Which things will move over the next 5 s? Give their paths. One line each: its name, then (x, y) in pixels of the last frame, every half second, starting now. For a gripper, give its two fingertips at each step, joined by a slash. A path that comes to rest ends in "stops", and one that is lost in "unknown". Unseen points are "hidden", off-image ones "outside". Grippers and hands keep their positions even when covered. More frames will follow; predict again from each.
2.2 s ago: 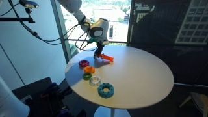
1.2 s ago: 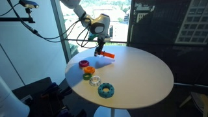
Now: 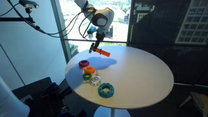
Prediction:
orange peg with striped base: (99, 51) (97, 51) (97, 51) (99, 50) (104, 50) (110, 49) (115, 49) (116, 51) (114, 54) (112, 58) (110, 60)
small black-and-white ring: (101, 52) (107, 56) (108, 61) stops
gripper: (94, 51)/(95, 50) (92, 51)/(93, 49) (91, 51)/(92, 49) (94, 50)/(95, 49) (99, 51)/(99, 49) (105, 51)/(105, 49) (110, 52)/(110, 50) (112, 53)/(112, 51) (110, 57)/(110, 55) (106, 60)/(107, 59) (104, 63)/(105, 61)

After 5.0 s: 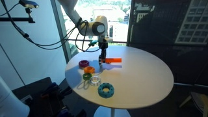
gripper: (104, 63)/(105, 61) (103, 64)/(104, 61) (103, 63)/(105, 60) (106, 61)/(108, 57) (108, 60)/(110, 56) (110, 62)/(112, 57) (110, 64)/(112, 59) (111, 65)/(112, 61) (111, 65)/(112, 63) (112, 64)/(113, 62) (115, 61)/(115, 59)

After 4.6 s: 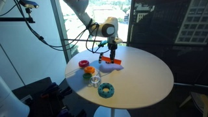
orange peg with striped base: (110, 60) (112, 57) (115, 55) (117, 54) (119, 53) (121, 53) stops
gripper: (113, 63)/(113, 61) (115, 60)/(116, 58) (118, 58)/(119, 56) (121, 56)/(122, 54) (124, 55)/(124, 53) (126, 55)/(126, 53) stops

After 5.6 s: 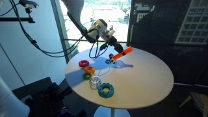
orange peg with striped base: (120, 55) (120, 55) (119, 56) (119, 56) (118, 57) (118, 57) (118, 56) (117, 56) (113, 58) stops
gripper: (126, 54)/(126, 53) (125, 55)/(126, 53) (125, 55)/(125, 53) (124, 55)/(125, 53) (124, 56)/(124, 54) (124, 55)/(124, 54) (123, 55)/(123, 53) (123, 54)/(123, 53) (120, 56)/(120, 53) (118, 57)/(119, 54) (114, 58)/(115, 55)

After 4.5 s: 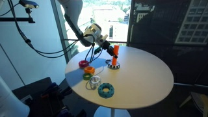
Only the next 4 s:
gripper: (118, 57)/(119, 54) (114, 58)/(114, 55) (109, 57)/(108, 54) (104, 55)/(102, 52) (101, 49)/(100, 47) (101, 40)/(99, 38) (100, 35)/(97, 33) (98, 35)/(95, 34) (98, 36)/(95, 34)

